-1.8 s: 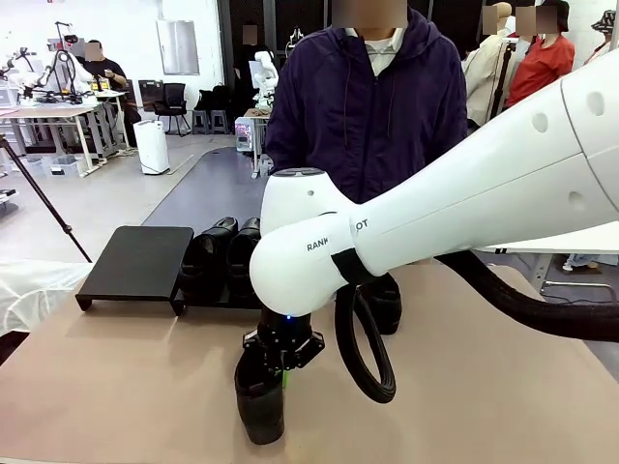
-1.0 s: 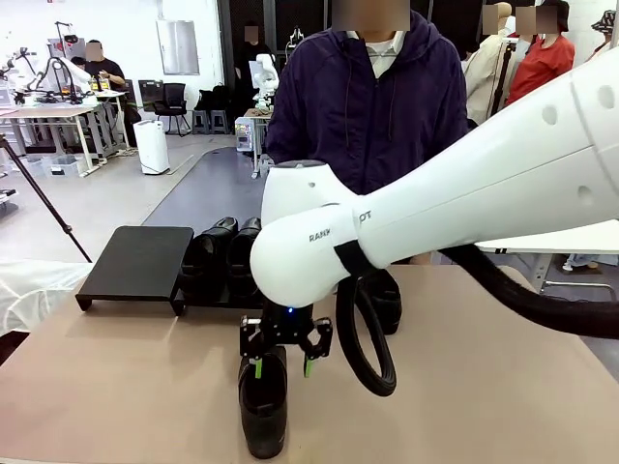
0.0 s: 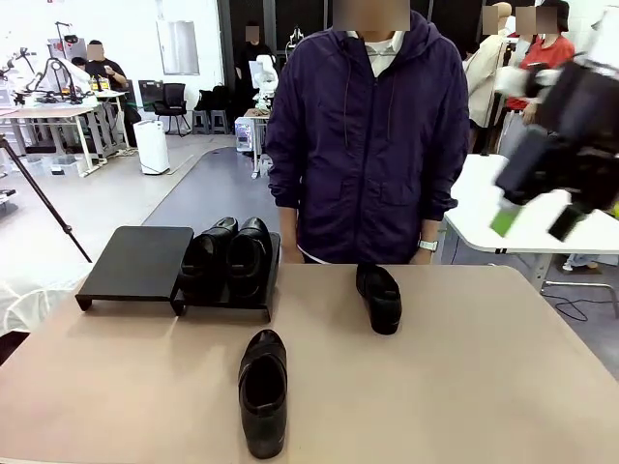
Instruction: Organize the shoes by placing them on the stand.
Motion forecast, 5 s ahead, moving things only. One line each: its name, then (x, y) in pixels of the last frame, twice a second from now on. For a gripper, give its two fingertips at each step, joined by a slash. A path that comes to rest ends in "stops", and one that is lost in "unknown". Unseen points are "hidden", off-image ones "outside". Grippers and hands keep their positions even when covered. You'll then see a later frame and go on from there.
robot's left gripper: outside outside outside outside outside (226, 311)/(161, 334) (302, 357)/(244, 375) (306, 363)/(249, 379) (313, 364)/(263, 375) (312, 376)/(264, 384) (307, 381)/(277, 386)
robot's right gripper: (550, 240)/(493, 233) outside/(594, 260) stops

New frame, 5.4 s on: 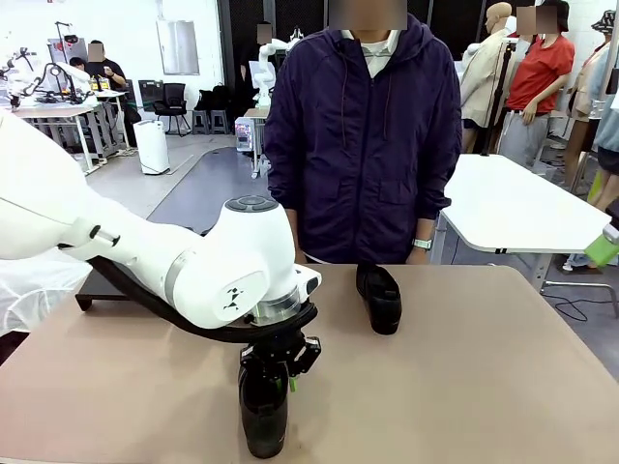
black leather shoe: (263, 392) (257, 386) (231, 358) (200, 318) (197, 311) (125, 237) (76, 228) (99, 229) (121, 230) (123, 230) (108, 233)
robot's left gripper: (292, 385)/(283, 386) (283, 383)/(280, 383) (261, 348)/(257, 348) (227, 310)/(224, 310) (239, 319)/(236, 320) (125, 212)/(122, 212) (92, 229)/(89, 229) (96, 234)/(93, 234) (141, 236)/(139, 236) (131, 234)/(129, 234) (120, 238)/(118, 238)

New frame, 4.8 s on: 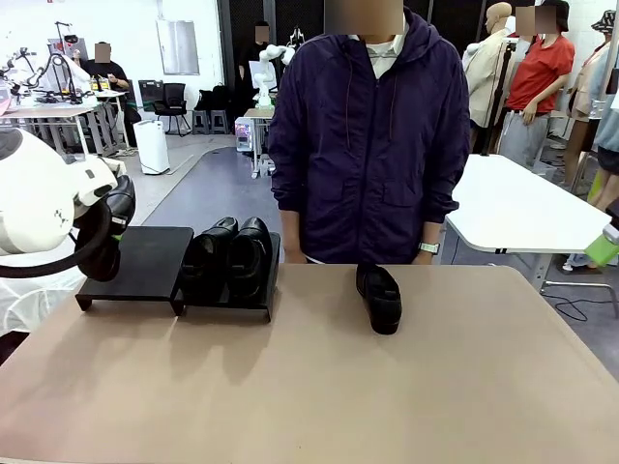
black leather shoe: (106, 229) (111, 240) (115, 251) stops
robot's left gripper: (118, 235)/(116, 235) (122, 244)/(120, 243) (126, 242)/(113, 239) (134, 233)/(104, 227) (114, 212)/(78, 209) (32, 238)/outside (24, 251)/outside (25, 245)/outside stops
robot's right gripper: outside/(594, 260) outside/(594, 260) outside/(594, 260) outside/(594, 260) outside/(594, 260) outside/(594, 260) outside/(594, 260) outside/(594, 260) outside/(594, 260) (509, 272)/(463, 283) (417, 266)/(376, 275)

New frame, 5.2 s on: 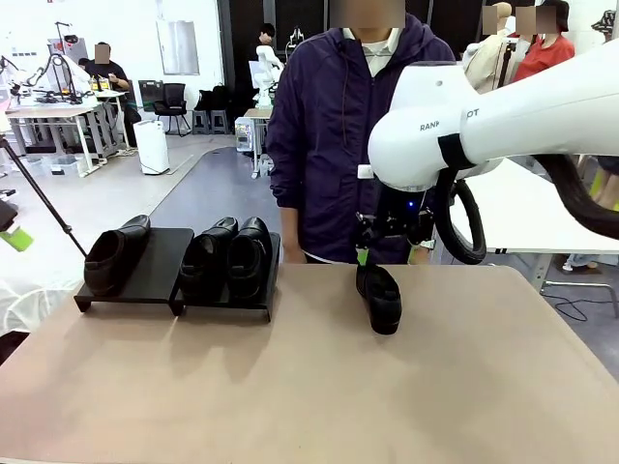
black leather shoe: (380, 297) (380, 297) (380, 297) (380, 297) (380, 297) (381, 296) (386, 289) (406, 267) (446, 280) (472, 296) (445, 327)
robot's right gripper: (408, 258)/(365, 261) (406, 260)/(363, 262) (394, 265)/(357, 262) (384, 283)/(347, 280) (381, 285)/(355, 284) (375, 289)/(367, 289) (373, 285)/(372, 285) (404, 237)/(402, 237) (431, 254)/(429, 254) (458, 279)/(456, 279) (451, 279)/(448, 279)

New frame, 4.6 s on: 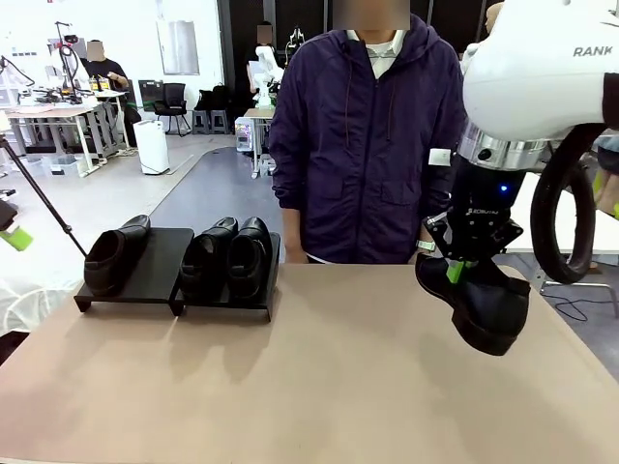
black leather shoe: (477, 300) (437, 333) (398, 367) (347, 383) (336, 381) stops
robot's right gripper: (458, 280)/(456, 280) (443, 281)/(441, 281) (377, 348)/(375, 348) (328, 366)/(326, 366) (319, 371)/(313, 371) (325, 359)/(294, 356) (428, 297)/(372, 290) outside/(602, 274) outside outside outside

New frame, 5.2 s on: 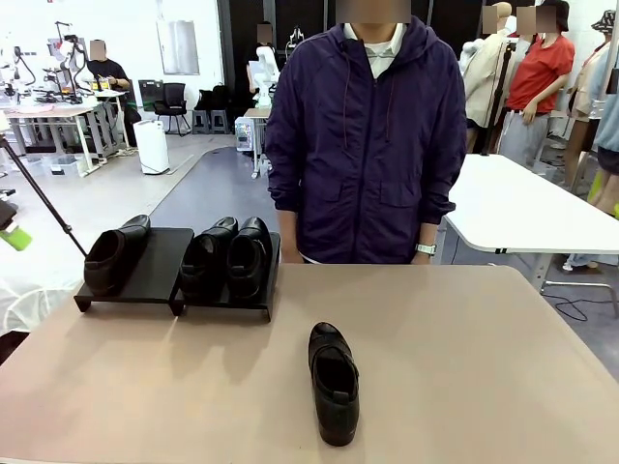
black leather shoe: (334, 384) (334, 384) (334, 384) (334, 384) (334, 384) (334, 384) (334, 384) (334, 384) (335, 384) (339, 352) (327, 296)
robot's left gripper: (29, 246)/outside (190, 312)/(142, 310) (300, 351)/(245, 358) (315, 353)/(261, 362) (325, 361)/(272, 368) (330, 372)/(280, 373) (329, 378)/(290, 377) (318, 379)/(304, 378) (317, 379)/(315, 379) (320, 341)/(318, 340) (293, 293)/(291, 293)

